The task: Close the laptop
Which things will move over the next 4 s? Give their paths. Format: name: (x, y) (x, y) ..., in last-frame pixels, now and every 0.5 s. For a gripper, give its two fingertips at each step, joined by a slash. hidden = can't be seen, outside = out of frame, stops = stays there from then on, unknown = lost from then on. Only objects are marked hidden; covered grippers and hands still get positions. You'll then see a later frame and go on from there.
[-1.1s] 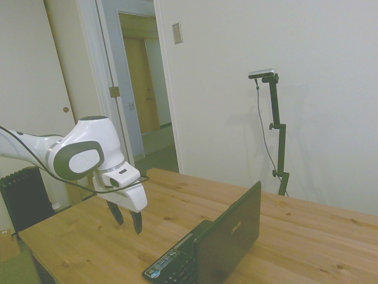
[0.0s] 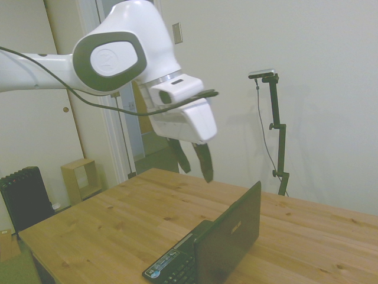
black laptop: (211, 248) (211, 248) (211, 248) (211, 248) (211, 248) (211, 248) (209, 247) (202, 247) (197, 250)
robot gripper: (187, 173)/(209, 182) (241, 214)/(275, 237) (266, 252)/(305, 281) (264, 245)/(298, 268) (265, 242)/(285, 255) (266, 238)/(272, 242) (242, 223)/(244, 224) (208, 217)/(210, 218) (190, 224)/(191, 225)

